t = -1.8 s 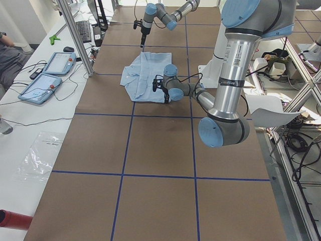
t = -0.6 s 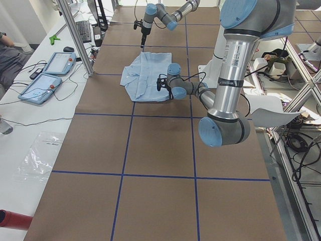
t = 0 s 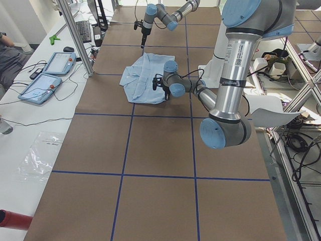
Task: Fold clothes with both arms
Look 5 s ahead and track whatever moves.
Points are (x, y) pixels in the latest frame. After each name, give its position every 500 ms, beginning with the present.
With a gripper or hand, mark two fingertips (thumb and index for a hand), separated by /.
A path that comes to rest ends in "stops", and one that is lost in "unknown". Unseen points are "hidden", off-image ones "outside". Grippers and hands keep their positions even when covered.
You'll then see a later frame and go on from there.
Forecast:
light blue shirt: (148, 78) (144, 82) (140, 86) (138, 88) (137, 89) (136, 90) (136, 90) (136, 90) (136, 90) (137, 88) (143, 79)
robot's left gripper: (166, 99)/(166, 99) (148, 108)/(148, 108) (121, 112)/(121, 112) (106, 107)/(107, 106) (110, 111)/(114, 103) (112, 111)/(117, 101) (112, 112)/(117, 101) (112, 112)/(117, 101) (112, 111)/(117, 100) (113, 110)/(118, 99) (114, 106)/(119, 96)
robot's right gripper: (142, 48)/(143, 42) (142, 48)/(144, 42) (143, 49)/(144, 43) (142, 49)/(144, 43) (139, 59)/(142, 53) (139, 67)/(144, 62) (138, 70)/(142, 65) (137, 70)/(140, 67) (139, 70)/(139, 69) (141, 67)/(141, 67) (151, 57)/(151, 57)

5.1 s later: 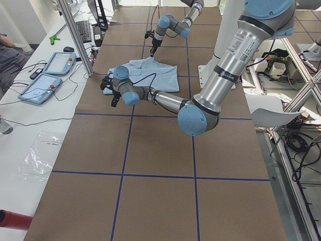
human hand on the right: outside outside outside outside outside outside (5, 40)/(2, 38) (6, 39)/(3, 38) (6, 40)/(4, 43) (6, 42)/(3, 45) (5, 44)/(2, 46)
robot's right gripper: (152, 56)/(152, 56) (155, 54)/(155, 54) (156, 55)/(158, 52) (157, 57)/(158, 50) (169, 64)/(166, 57) (173, 67)/(167, 60) (172, 67)/(167, 62) (173, 68)/(168, 64) (172, 68)/(169, 64) (169, 63)/(168, 63) (170, 62)/(170, 62)

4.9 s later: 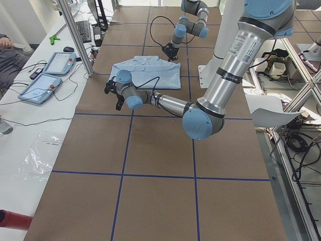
human hand on the left: (6, 41)/(10, 43) (6, 40)/(9, 42) (7, 46)/(11, 49) (11, 57)/(13, 61) (18, 59)/(21, 62) (24, 60)/(28, 61) (24, 60)/(27, 62) (23, 60)/(27, 62) stops
human hand on the right: (5, 44)/(3, 46) (5, 43)/(2, 45) (6, 47)/(5, 49) (10, 53)/(11, 57) (20, 53)/(22, 57) (29, 54)/(30, 57) (28, 54)/(29, 58) (27, 55)/(28, 59) (26, 55)/(27, 60) stops
robot's left gripper: (120, 109)/(125, 98) (120, 109)/(125, 98) (120, 109)/(125, 98) (120, 109)/(125, 98) (120, 109)/(125, 98) (120, 109)/(125, 98) (120, 109)/(125, 98) (120, 106)/(125, 95) (129, 101)/(134, 90) (141, 96)/(144, 84) (146, 98)/(149, 87)
robot's right gripper: (170, 61)/(170, 61) (172, 68)/(169, 65) (174, 69)/(171, 66) (173, 68)/(172, 67) (172, 62)/(172, 62) (173, 58)/(173, 58) (172, 60)/(170, 56) (162, 54)/(161, 47) (160, 48)/(160, 42) stops

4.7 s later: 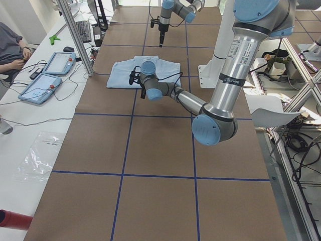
human hand on the left: (21, 60)/(25, 63) (21, 60)/(25, 63) (21, 60)/(25, 63) (21, 61)/(25, 63) (20, 60)/(24, 63) (19, 59)/(23, 62) (19, 54)/(23, 58) (20, 45)/(25, 48) (21, 36)/(26, 38) (13, 35)/(18, 37) (7, 34)/(12, 36)
human hand on the right: (24, 55)/(25, 59) (24, 55)/(25, 59) (24, 55)/(25, 59) (23, 55)/(25, 59) (22, 54)/(24, 58) (21, 52)/(22, 57) (20, 49)/(20, 54) (19, 43)/(17, 46) (18, 37)/(14, 39) (10, 36)/(7, 38) (3, 35)/(0, 37)
robot's left gripper: (143, 96)/(146, 85) (149, 98)/(151, 87) (158, 98)/(159, 87) (167, 91)/(167, 81) (172, 90)/(173, 81) (177, 89)/(177, 82) (178, 89)/(178, 83) (178, 86)/(178, 86) (178, 84)/(178, 84) stops
robot's right gripper: (161, 47)/(161, 41) (161, 47)/(161, 41) (160, 47)/(161, 41) (161, 47)/(161, 41) (161, 47)/(161, 41) (160, 47)/(161, 41) (161, 47)/(161, 41) (161, 47)/(162, 42) (163, 48)/(166, 44) (171, 57)/(177, 53) (174, 63)/(180, 60)

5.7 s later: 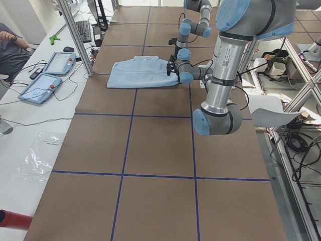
light blue shirt: (145, 73) (145, 73) (145, 73) (145, 73) (145, 73) (147, 72) (153, 71) (155, 71) (153, 72) (150, 72) (148, 72)
human hand on the left: (7, 34)/(12, 36) (7, 34)/(12, 36) (7, 34)/(12, 36) (7, 34)/(12, 36) (7, 34)/(12, 36) (6, 34)/(11, 36) (6, 34)/(11, 36) (6, 34)/(11, 36) (6, 34)/(11, 36) (5, 36)/(10, 38) (4, 39)/(8, 42)
robot's left gripper: (179, 82)/(179, 81) (179, 82)/(179, 81) (179, 82)/(179, 82) (179, 82)/(179, 82) (179, 81)/(179, 81) (180, 77)/(180, 77) (185, 68)/(185, 68) (185, 63)/(185, 63) (165, 63)/(165, 63) (147, 66)/(147, 66) (137, 73)/(137, 73)
robot's right gripper: (173, 65)/(180, 62) (174, 67)/(181, 64) (175, 68)/(180, 66) (176, 68)/(178, 68) (177, 67)/(177, 67) (179, 63)/(179, 63) (187, 56)/(187, 56) (185, 51)/(185, 51) (168, 51)/(168, 51) (151, 52)/(151, 52) (138, 58)/(138, 58)

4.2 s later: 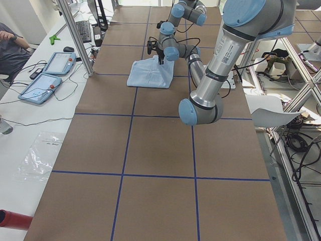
light blue shirt: (151, 72) (149, 72) (147, 71) stops
human hand on the left: (6, 34)/(11, 36) (5, 37)/(9, 40) (4, 41)/(7, 44) (3, 44)/(5, 48) (4, 41)/(8, 45) (7, 44)/(11, 47) (11, 49)/(14, 52) (14, 53)/(17, 57) (13, 62)/(16, 66) (11, 71)/(14, 76) (11, 75)/(13, 81)
human hand on the right: (2, 35)/(0, 38) (3, 36)/(2, 40) (3, 38)/(3, 42) (4, 39)/(5, 44) (5, 40)/(6, 46) (8, 43)/(9, 48) (12, 46)/(13, 51) (17, 49)/(17, 54) outside outside outside
robot's left gripper: (155, 64)/(155, 64) (141, 69)/(141, 69) (135, 76)/(135, 76) (130, 78)/(130, 78) (131, 79)/(132, 71) (134, 84)/(136, 75) (136, 85)/(139, 76) (137, 83)/(140, 74) stops
robot's right gripper: (160, 51)/(160, 51) (143, 55)/(143, 55) (136, 60)/(136, 60) (135, 61)/(135, 61) (131, 61)/(136, 56) (134, 59)/(138, 53) (147, 58)/(150, 52) (155, 58)/(158, 52) (160, 61)/(162, 54) stops

